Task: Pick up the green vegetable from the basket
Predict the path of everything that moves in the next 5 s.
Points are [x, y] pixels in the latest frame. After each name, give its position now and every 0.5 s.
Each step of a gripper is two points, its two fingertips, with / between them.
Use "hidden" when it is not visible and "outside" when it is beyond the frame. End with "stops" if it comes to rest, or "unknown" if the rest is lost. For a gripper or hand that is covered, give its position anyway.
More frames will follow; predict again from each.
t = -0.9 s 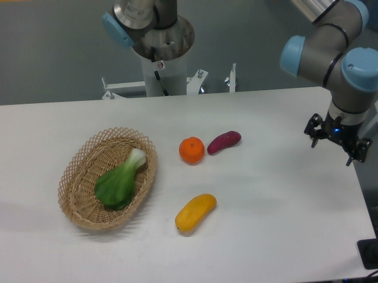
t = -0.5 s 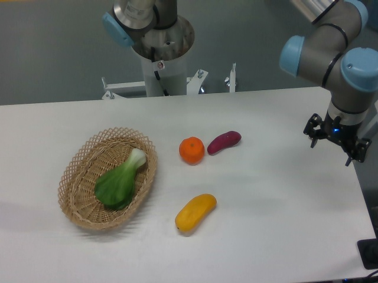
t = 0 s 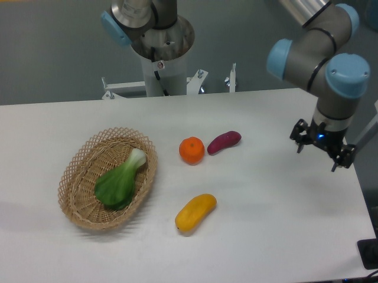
green bok choy: [119, 181] [119, 181] [119, 181] [119, 181] [119, 181] [119, 181] [121, 182] [123, 182] [121, 181] [146, 186] [203, 180]
gripper: [331, 168]/[300, 152] [290, 174]/[261, 156] [214, 187]/[188, 167] [155, 189]/[131, 169] [133, 185]/[110, 165] [128, 187]/[105, 169] [133, 191]/[108, 177] [121, 185]/[118, 184] [113, 182]/[112, 181] [130, 186]/[129, 185] [198, 180]/[196, 179]

